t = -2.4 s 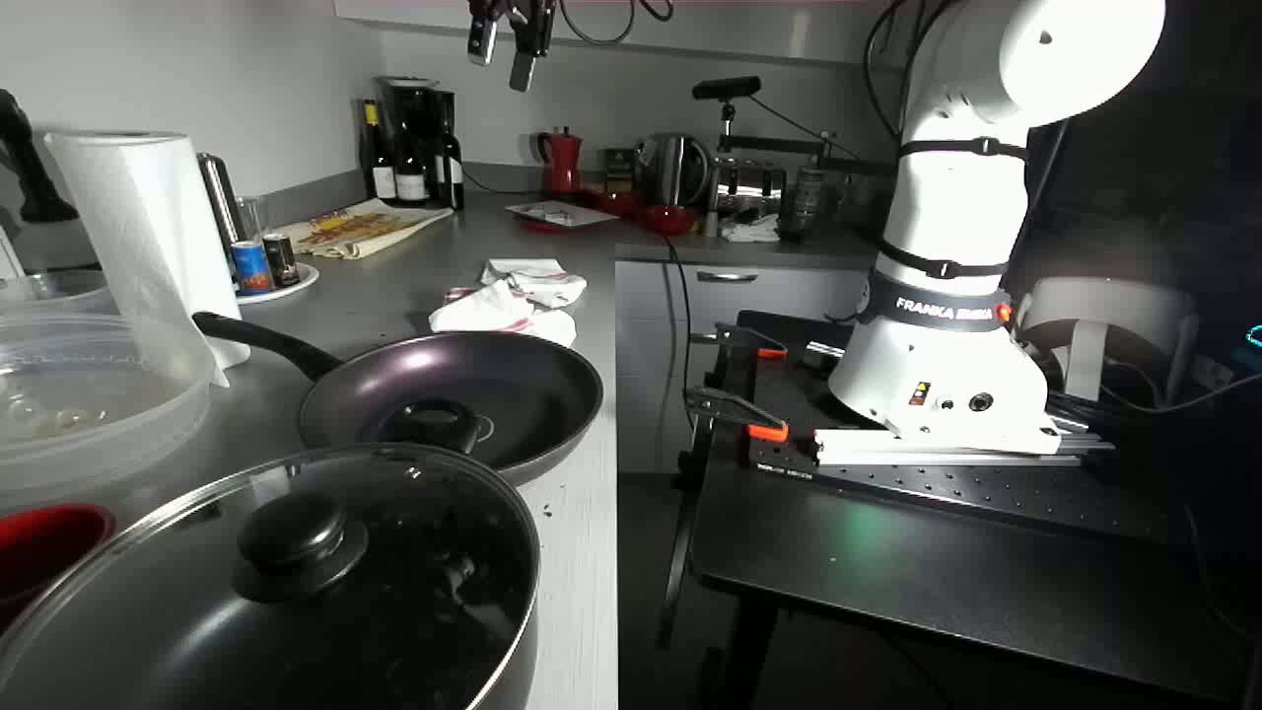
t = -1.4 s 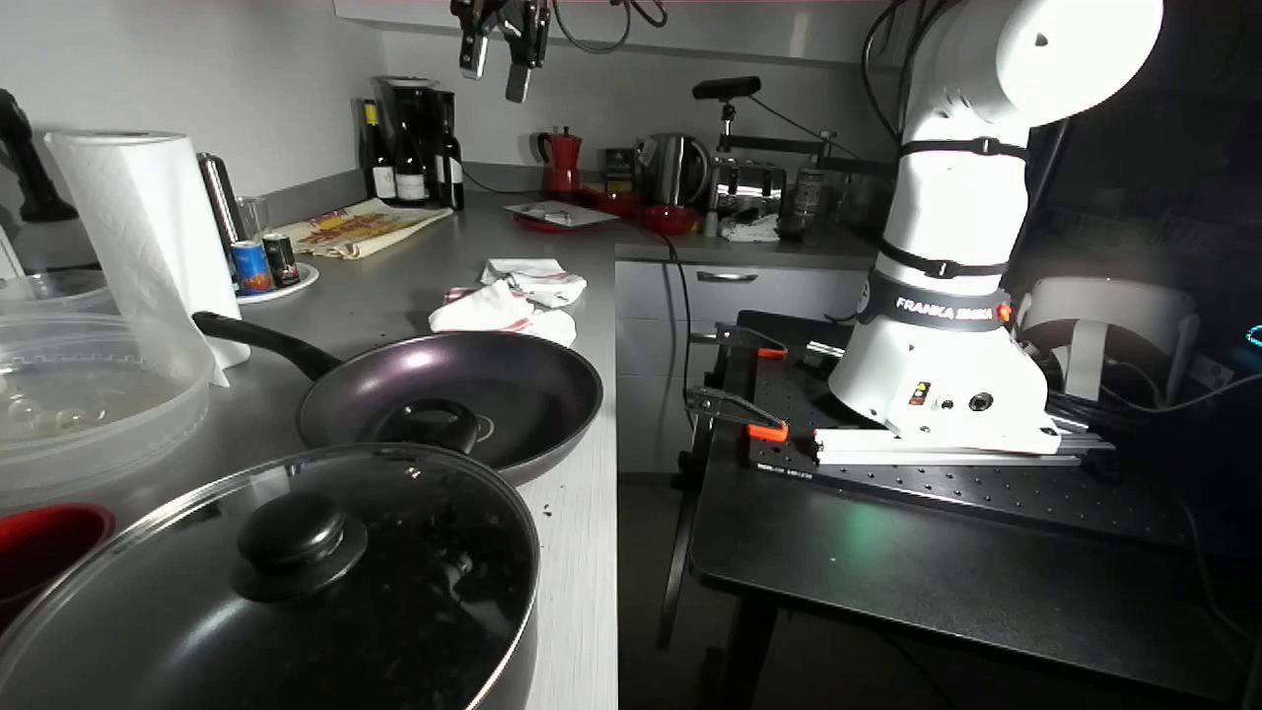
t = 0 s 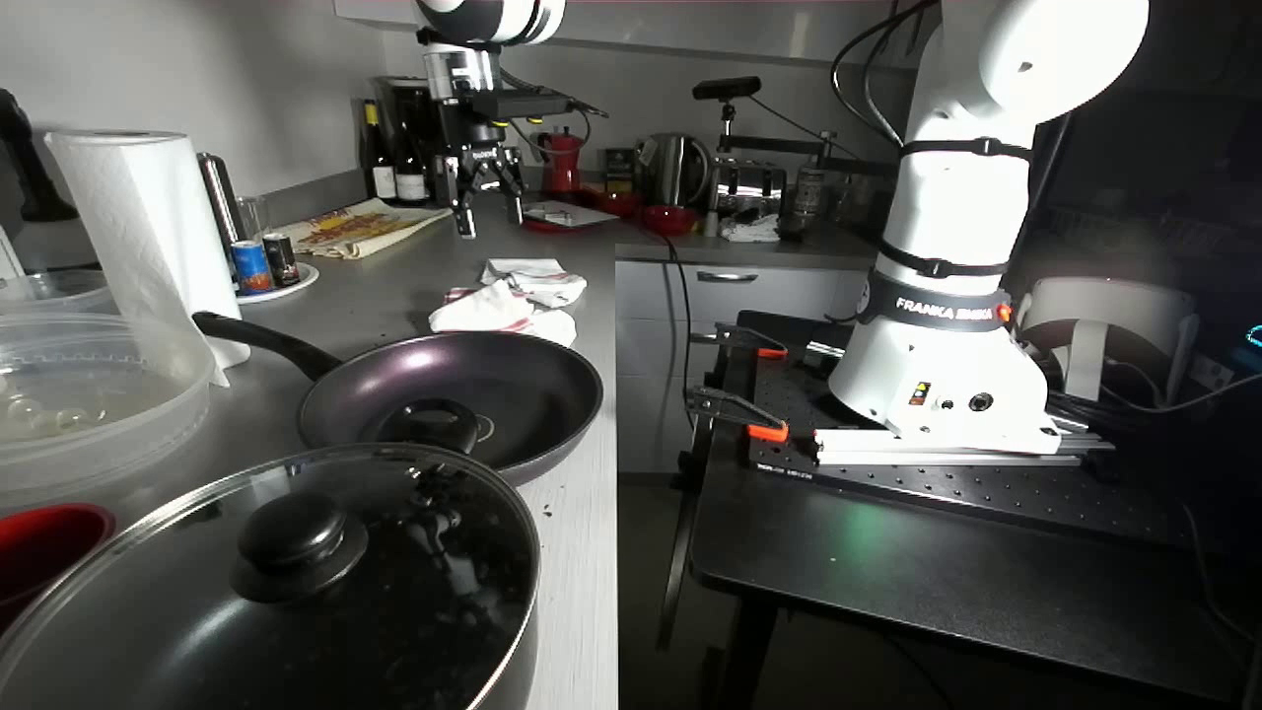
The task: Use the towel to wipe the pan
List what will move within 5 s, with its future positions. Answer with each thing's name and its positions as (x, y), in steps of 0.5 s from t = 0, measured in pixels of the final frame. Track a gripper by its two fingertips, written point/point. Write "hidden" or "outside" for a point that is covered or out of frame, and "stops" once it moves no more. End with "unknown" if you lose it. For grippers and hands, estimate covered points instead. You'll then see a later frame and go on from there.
white towel with red stripes: (501, 318) (501, 318) (501, 318) (501, 318) (501, 318) (497, 318) (478, 299) (461, 250) (432, 231) (428, 263) (442, 309)
gripper: (514, 224)/(472, 238) (517, 248)/(476, 263) (509, 279)/(467, 292) (506, 302)/(464, 316) (509, 313)/(480, 322) (494, 318)/(488, 320) (479, 282)/(472, 283) (463, 219)/(456, 220) (434, 193)/(427, 193) (419, 223)/(411, 225) (437, 278)/(430, 281)

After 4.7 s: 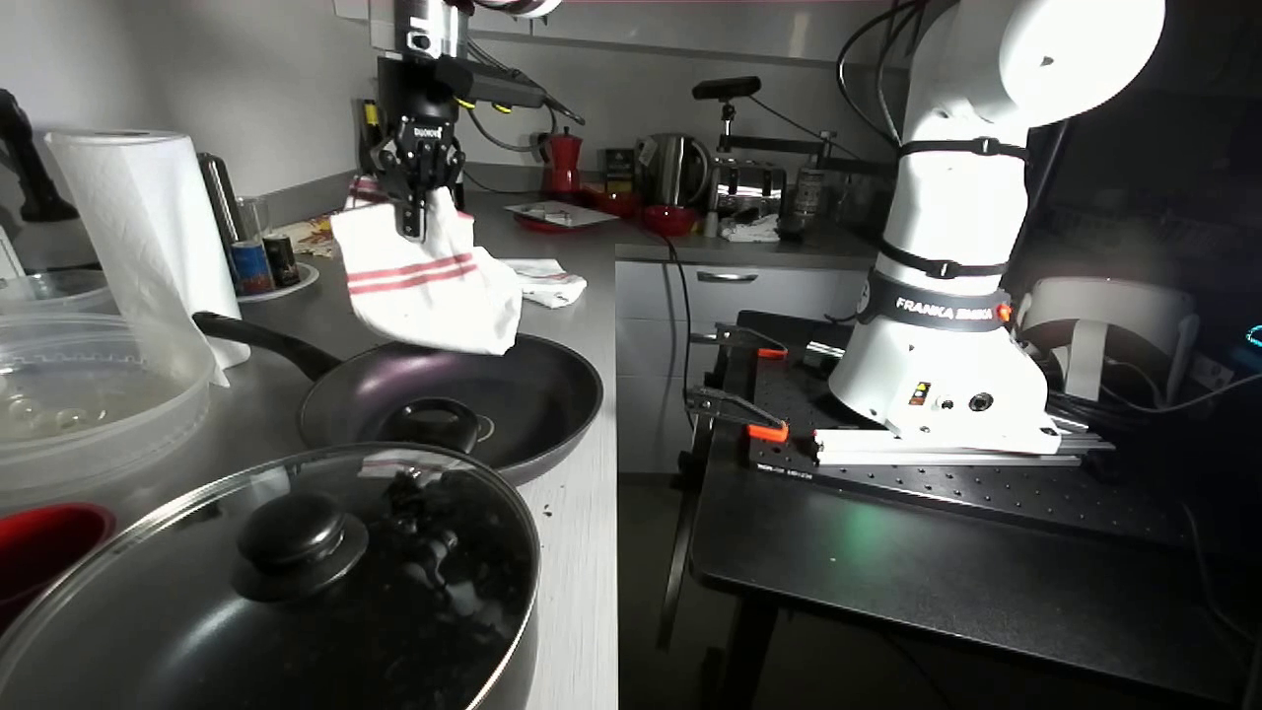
white towel with red stripes: (428, 276) (447, 323) (461, 364) (467, 386) (465, 391) (457, 406) (452, 421) (461, 411) (477, 393) (492, 406) (505, 418)
gripper: (422, 239)/(415, 241) (445, 301)/(439, 304) (455, 349)/(450, 353) (455, 368)/(449, 373) (453, 382)/(447, 387) (438, 405)/(433, 411) (431, 432)/(428, 440) (447, 401)/(442, 408) (469, 377)/(464, 383) (474, 402)/(471, 408) (498, 435)/(497, 443)

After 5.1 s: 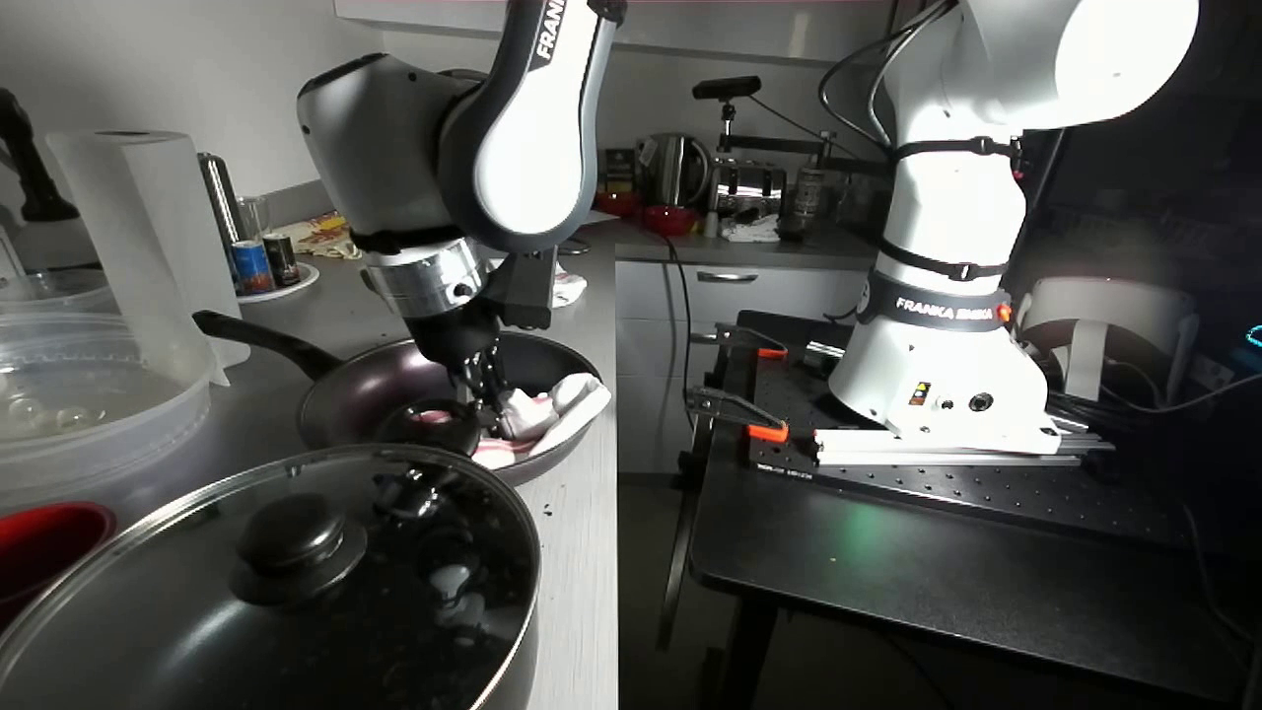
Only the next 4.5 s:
white towel with red stripes: (509, 420) (513, 398) (483, 370) (437, 296) (431, 246) (441, 263) (446, 297) (450, 316) stops
gripper: (502, 434)/(500, 442) (507, 394)/(504, 400) (477, 357)/(472, 362) (430, 252)/(422, 254) (438, 193)/(430, 193) (448, 245)/(440, 246) (458, 293)/(450, 295) (463, 302)/(441, 306) (467, 282)/(415, 292) (473, 251)/(415, 256)

